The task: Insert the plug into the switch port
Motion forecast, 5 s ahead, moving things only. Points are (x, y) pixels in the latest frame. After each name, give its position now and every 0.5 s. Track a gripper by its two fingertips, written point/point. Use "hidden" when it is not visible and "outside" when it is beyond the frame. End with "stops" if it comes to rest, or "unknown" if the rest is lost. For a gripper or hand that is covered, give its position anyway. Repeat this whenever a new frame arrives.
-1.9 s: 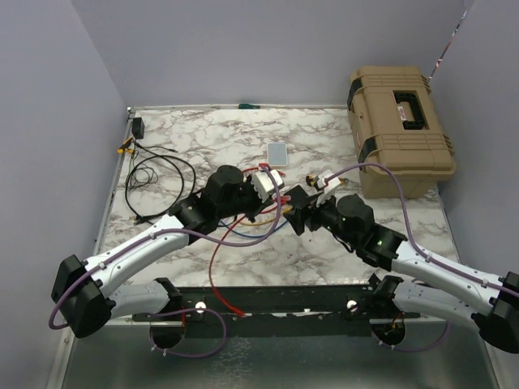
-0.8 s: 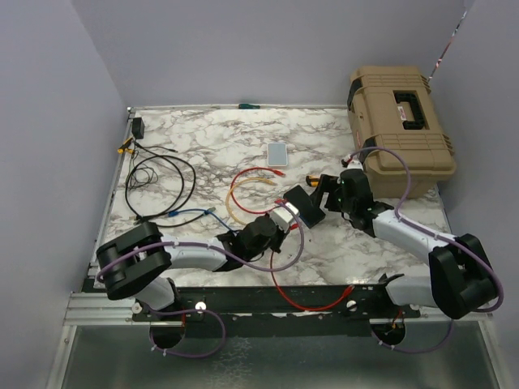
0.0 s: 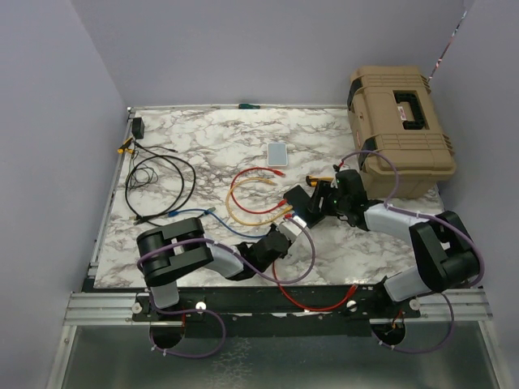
black network switch: (305, 205) (303, 205) (302, 205) (302, 205) (301, 204) (300, 204) (298, 204) (296, 204) (292, 203) (290, 200) (289, 196)
red ethernet cable: (302, 280) (303, 280) (303, 280) (303, 280) (303, 279) (303, 279) (302, 277) (301, 275) (301, 272) (300, 268) (299, 264)
red ethernet cable: (254, 190) (254, 190) (253, 190) (253, 190) (252, 190) (250, 190) (249, 190) (246, 191) (243, 192) (241, 191) (239, 187)
yellow ethernet cable: (251, 204) (251, 204) (250, 204) (250, 204) (249, 203) (247, 204) (246, 203) (243, 204) (240, 207) (239, 204) (238, 201)
blue ethernet cable: (232, 227) (231, 227) (230, 227) (230, 227) (229, 227) (228, 228) (227, 227) (225, 228) (223, 229) (222, 227) (221, 224)
robot's left gripper: (287, 232)/(287, 232) (289, 229)/(289, 229) (290, 229)/(290, 229) (290, 229)/(290, 229) (288, 228)/(288, 228) (289, 228)/(289, 228) (287, 227)/(287, 227) (287, 227)/(287, 227) (284, 225)/(284, 225) (283, 219)/(283, 219) (284, 214)/(284, 214)
robot's right gripper: (307, 205)/(322, 207) (303, 206)/(317, 208) (302, 206)/(315, 207) (302, 206)/(314, 207) (301, 206)/(313, 207) (300, 205)/(311, 206) (298, 205)/(310, 206) (297, 205)/(308, 206) (295, 204)/(304, 204) (292, 201)/(302, 199) (291, 197)/(300, 195)

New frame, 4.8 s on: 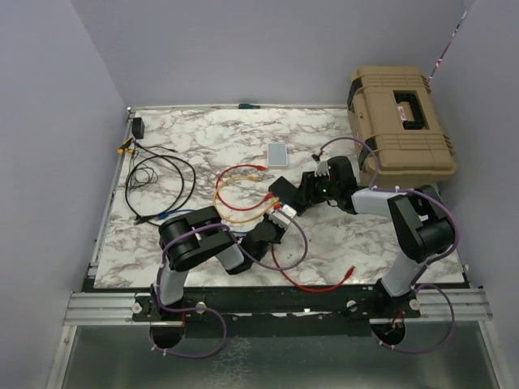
robot's left gripper: (284, 215)/(284, 215) (285, 213)/(285, 213) (283, 211)/(283, 211) (274, 211)/(274, 211) (284, 226)/(287, 228) (253, 193)/(279, 199) (170, 161)/(197, 150) (140, 183)/(160, 167) (137, 182)/(148, 172) (141, 159)/(141, 159) (139, 126)/(139, 126)
robot's right gripper: (291, 198)/(301, 197) (292, 197)/(304, 195) (300, 190)/(323, 190) (304, 195)/(327, 196) (304, 196)/(328, 197) (303, 192)/(327, 192) (310, 194)/(334, 197) stops

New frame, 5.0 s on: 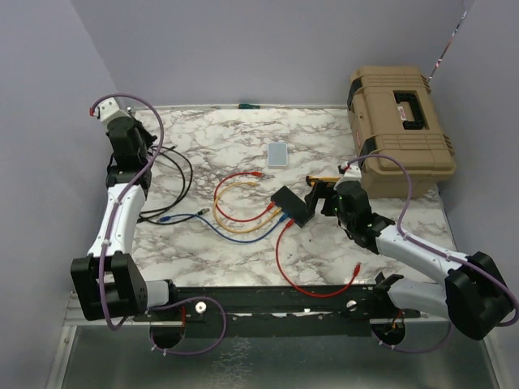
black power adapter with cord: hidden (161, 157) (229, 236) (226, 216) (226, 199) (281, 195) (325, 205) (336, 209) (345, 211) stops
black ethernet cable: (160, 189) (169, 193) (175, 199) stops
robot's left gripper: (139, 126)/(139, 126) (145, 84)/(145, 84) (171, 85)/(171, 85) (206, 65)/(206, 65) (237, 73)/(237, 73) (302, 76)/(302, 76) (343, 158)/(343, 158) (335, 195)/(336, 195) (334, 220)/(346, 230) (267, 191)/(287, 196) (236, 200)/(258, 205)
robot's right gripper: (307, 196)/(332, 197) (306, 197)/(331, 198) (306, 197)/(331, 198) (306, 197)/(331, 198) (307, 197)/(332, 198) (331, 179)/(357, 186) (350, 183)/(377, 193) (349, 185)/(376, 194) (349, 183)/(377, 192) (325, 203)/(351, 208) (313, 221)/(330, 222)

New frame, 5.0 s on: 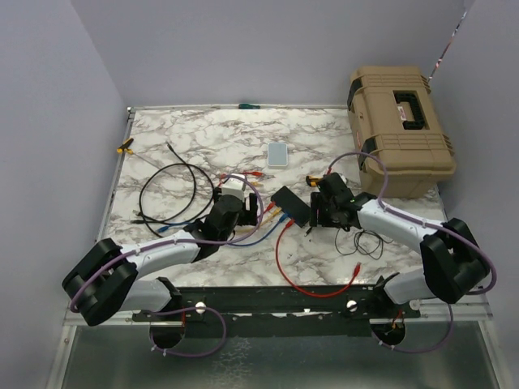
black network switch: (293, 206) (284, 200) (281, 198) (281, 198) (281, 198) (281, 198) (281, 197) stops
red ethernet cable: (305, 270) (300, 261) (298, 259) stops
blue ethernet cable: (225, 235) (219, 231) stops
robot's left gripper: (234, 201)/(256, 205) (227, 198)/(250, 201) (222, 196)/(245, 198) (221, 196)/(244, 197) (210, 196)/(234, 196) (209, 194)/(233, 194) (209, 194)/(233, 194) (208, 194)/(232, 193) (210, 195)/(234, 194) (226, 190)/(249, 191) (245, 180)/(263, 179)
robot's right gripper: (311, 222)/(329, 223) (289, 213)/(305, 213) (297, 214)/(315, 209) (309, 223)/(325, 210) (309, 223)/(321, 207) (304, 216)/(316, 201) (304, 214)/(314, 200) (305, 210)/(306, 209) (302, 215)/(302, 215) stops

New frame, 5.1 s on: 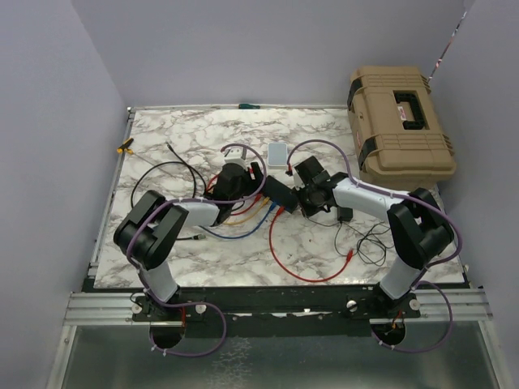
robot's left gripper: (249, 179)/(266, 178) (257, 183)/(272, 184) (260, 183)/(274, 183) (260, 182)/(274, 183) (260, 181)/(275, 183) (262, 180)/(276, 183) stops

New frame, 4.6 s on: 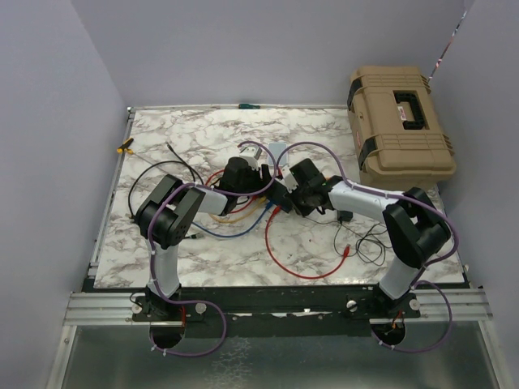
black network switch: (277, 194) (277, 194) (277, 194) (277, 194) (278, 195) (280, 196) (293, 204) (308, 211) stops
red ethernet cable: (295, 253) (294, 253) (294, 253) (294, 253) (294, 253) (295, 253) (306, 263) (312, 271) stops
red ethernet cable: (229, 190) (229, 190) (229, 190) (229, 190) (229, 190) (230, 190) (239, 197) (251, 198) (256, 198) stops
yellow ethernet cable: (230, 203) (230, 202) (230, 201) (230, 201) (230, 201) (231, 202) (241, 210) (252, 211) (256, 210) stops
blue ethernet cable: (215, 227) (215, 226) (215, 226) (215, 226) (215, 226) (217, 227) (228, 233) (239, 235) stops
robot's left gripper: (263, 180)/(276, 183) (265, 180)/(276, 182) (266, 180)/(276, 183) (266, 180)/(276, 183) (267, 180)/(277, 183) (269, 181)/(279, 184) (278, 188)/(288, 190) (293, 192)/(303, 193) (312, 185)/(324, 187) (241, 160)/(265, 158) (195, 175)/(225, 178)
robot's right gripper: (297, 211)/(297, 211) (298, 211)/(298, 211) (298, 210)/(298, 210) (298, 211)/(298, 211) (297, 210)/(297, 210) (298, 210)/(298, 210) (300, 196)/(309, 190) (310, 180)/(334, 177) (322, 179)/(348, 181) (309, 180)/(336, 178) (283, 160)/(310, 158)

